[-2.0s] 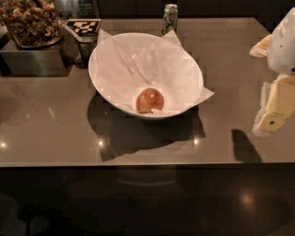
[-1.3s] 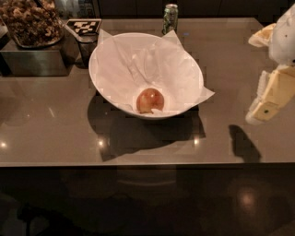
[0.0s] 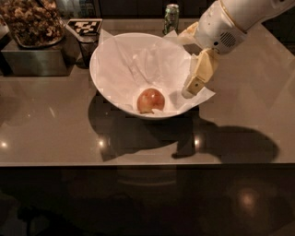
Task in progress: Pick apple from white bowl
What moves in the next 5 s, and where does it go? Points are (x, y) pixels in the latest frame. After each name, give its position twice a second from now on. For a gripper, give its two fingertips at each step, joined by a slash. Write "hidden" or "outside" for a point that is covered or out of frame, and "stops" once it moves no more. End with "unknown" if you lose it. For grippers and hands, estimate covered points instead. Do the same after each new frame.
robot gripper: (174, 41)/(185, 95) (173, 44)/(180, 102) (169, 45)/(176, 103) (164, 44)/(171, 101) (159, 56)/(163, 90) (156, 66)/(159, 83) (157, 58)/(161, 96) (156, 63)/(160, 98) (154, 68)/(158, 100) (154, 70)/(158, 102) (154, 71)/(158, 103)

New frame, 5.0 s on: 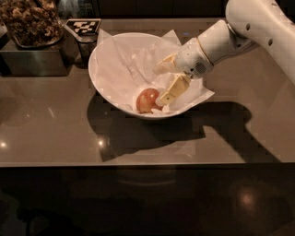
red apple: (150, 101) (148, 101) (147, 100) (139, 95) (137, 94) (139, 96) (138, 95) (138, 97) (139, 96) (139, 94) (140, 93)
robot gripper: (154, 71)/(158, 103) (152, 70)/(157, 102) (152, 71)/(157, 102) (150, 79)/(153, 94) (149, 83)/(151, 88) (148, 83)/(151, 88) (148, 83)/(151, 88) (149, 77)/(153, 95) (153, 64)/(162, 106) (146, 64)/(159, 103) (142, 62)/(156, 101)

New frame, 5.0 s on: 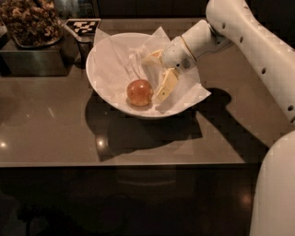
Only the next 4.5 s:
red apple: (140, 93) (140, 93) (140, 93) (139, 92) (138, 90) (138, 87) (141, 88) (149, 80) (160, 72) (167, 67)
robot gripper: (142, 62)/(156, 101) (140, 65)/(149, 101) (140, 63)/(150, 102) (134, 69)/(145, 100) (133, 73)/(141, 97) (134, 75)/(140, 96) (138, 73)/(143, 98) (145, 62)/(152, 94) (154, 53)/(164, 89) (159, 47)/(172, 86)

